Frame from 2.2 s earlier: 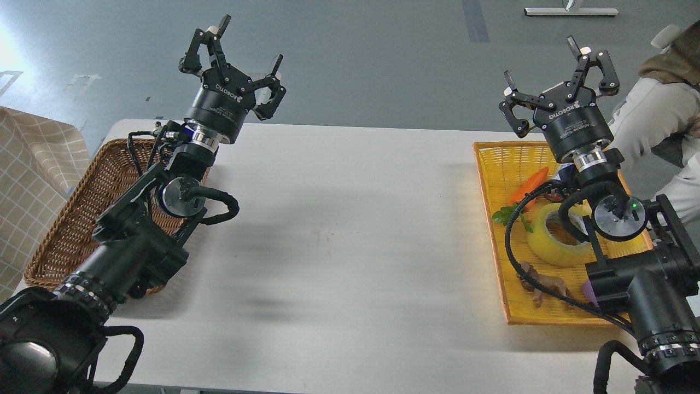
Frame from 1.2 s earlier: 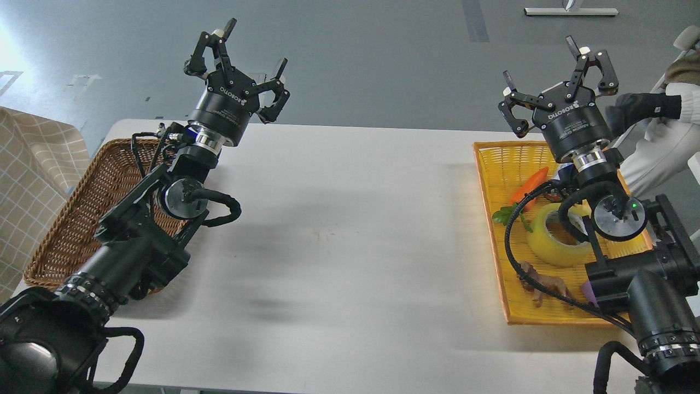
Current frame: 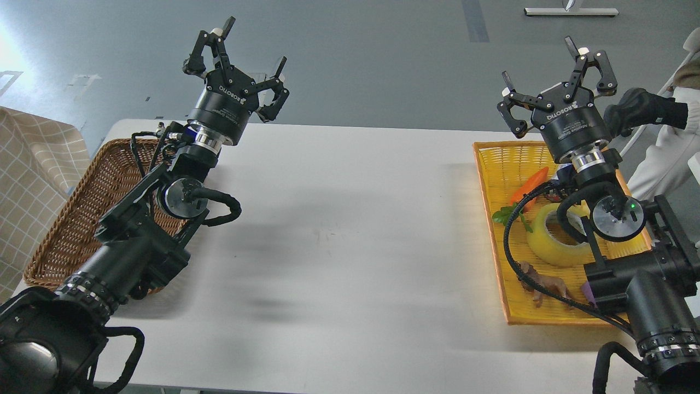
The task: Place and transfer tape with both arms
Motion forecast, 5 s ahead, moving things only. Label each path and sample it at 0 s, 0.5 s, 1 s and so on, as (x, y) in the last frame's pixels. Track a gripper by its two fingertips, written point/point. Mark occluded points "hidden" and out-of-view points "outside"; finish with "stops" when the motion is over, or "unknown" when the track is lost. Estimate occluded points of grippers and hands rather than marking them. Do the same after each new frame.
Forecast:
yellow tape roll: (562, 234) (562, 234) (562, 234) (562, 234) (562, 234) (562, 234) (562, 234) (562, 234) (567, 224) (577, 166) (488, 149)
robot's right gripper: (568, 39)/(510, 70) (563, 39)/(506, 72) (534, 38)/(504, 91) (543, 81)/(558, 120) (576, 152)/(614, 170) (593, 207)/(632, 213) (582, 226)/(614, 230) (576, 234)/(596, 237) (586, 231)/(586, 231) (614, 160)/(614, 160) (503, 132)/(503, 132)

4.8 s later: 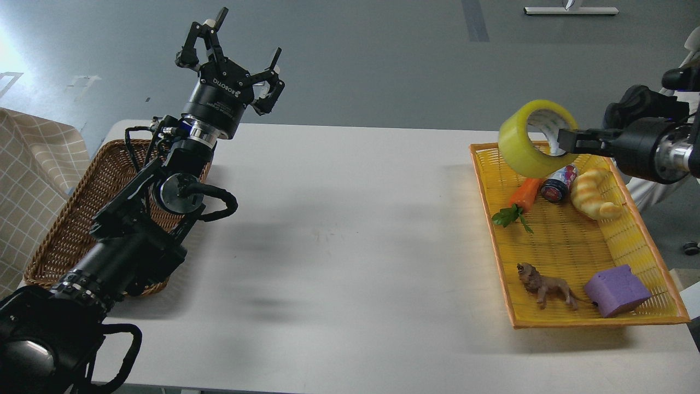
yellow tape roll: (538, 139) (426, 161) (375, 191) (364, 214) (370, 219) (368, 218) (367, 220) (367, 221) (363, 221) stops
robot's right gripper: (561, 136)/(561, 136) (443, 148)/(443, 148) (378, 193)/(378, 193) (369, 214)/(369, 214) (389, 212)/(389, 212) (384, 212)/(388, 211) (380, 215)/(392, 212) (371, 217)/(403, 210) (354, 208)/(391, 199) (396, 153)/(436, 147) (453, 68)/(492, 76)

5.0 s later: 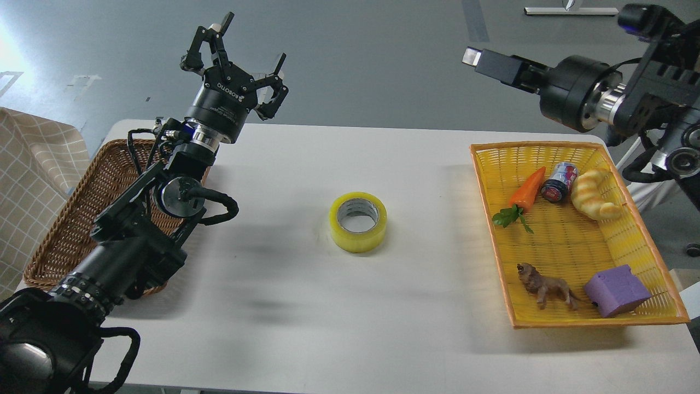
robot's left gripper: (229, 17)/(278, 53) (229, 12)/(277, 49) (223, 3)/(272, 42) outside/(270, 30) outside/(283, 38) outside/(339, 34) (382, 64)/(364, 83) (399, 133)/(369, 127) (380, 145)/(346, 138) (371, 185)/(337, 164) (368, 196)/(335, 176)
robot's right gripper: (462, 59)/(498, 70) outside outside/(562, 28) outside/(523, 30) outside/(523, 33) outside/(522, 37) (586, 2)/(522, 40) (587, 17)/(525, 53) (600, 61)/(540, 91) (602, 69)/(543, 98) (602, 70)/(542, 98)

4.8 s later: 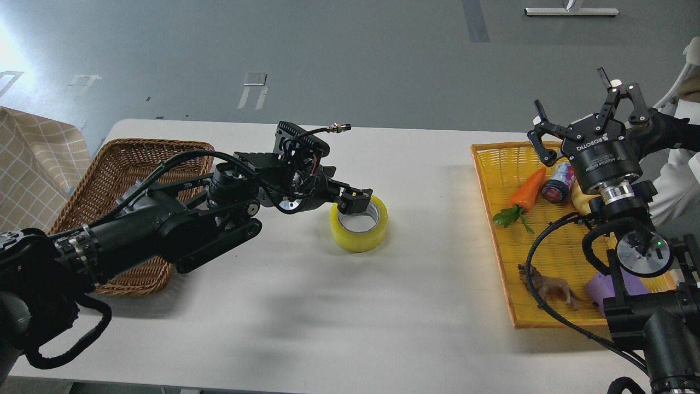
yellow tape roll: (359, 221) (359, 221) (359, 221) (359, 221) (351, 216) (344, 172) (306, 146) (243, 149) (181, 152) (133, 188) (121, 209)
robot's left gripper: (372, 194)/(338, 173) (374, 218)/(343, 196) (368, 216)/(337, 194) (359, 215)/(332, 197) (340, 212)/(340, 212) (340, 156)/(340, 156) (294, 114)/(294, 114) (204, 99)/(204, 99) (158, 140)/(158, 140) (107, 177)/(107, 177) (105, 202)/(105, 202)
robot's right gripper: (602, 70)/(543, 98) (601, 74)/(542, 102) (600, 80)/(542, 107) (600, 82)/(542, 109) (603, 79)/(544, 106) (603, 80)/(544, 107) (604, 80)/(545, 106) (604, 81)/(545, 107) (601, 85)/(543, 111) (594, 88)/(538, 114) (593, 96)/(537, 121)

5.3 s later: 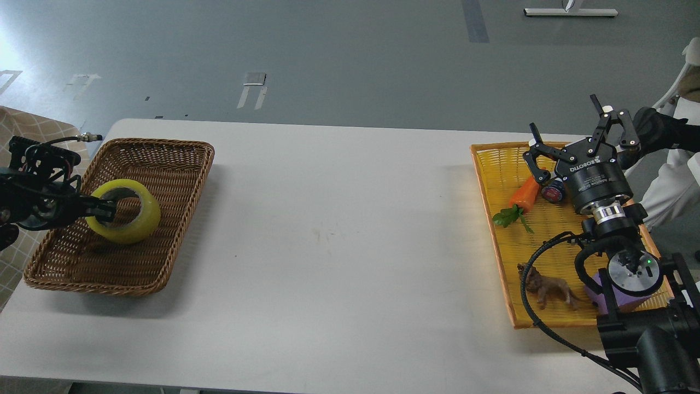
yellow tape roll: (122, 211) (132, 213) (138, 214) stops
robot's left gripper: (107, 204)/(107, 204) (130, 209)/(99, 201) (141, 175)/(107, 170) (195, 55)/(172, 83) (270, 6)/(281, 59) outside/(261, 30) outside/(255, 31) outside/(252, 23) outside/(256, 28) (226, 9)/(271, 54) (229, 8)/(275, 52)
robot's right gripper: (594, 97)/(538, 122) (596, 100)/(540, 124) (597, 99)/(540, 124) (599, 91)/(542, 117) (628, 44)/(564, 75) (630, 10)/(566, 47) outside/(524, 22) outside/(523, 10) outside/(532, 11) (594, 15)/(533, 54) (582, 8)/(520, 47)

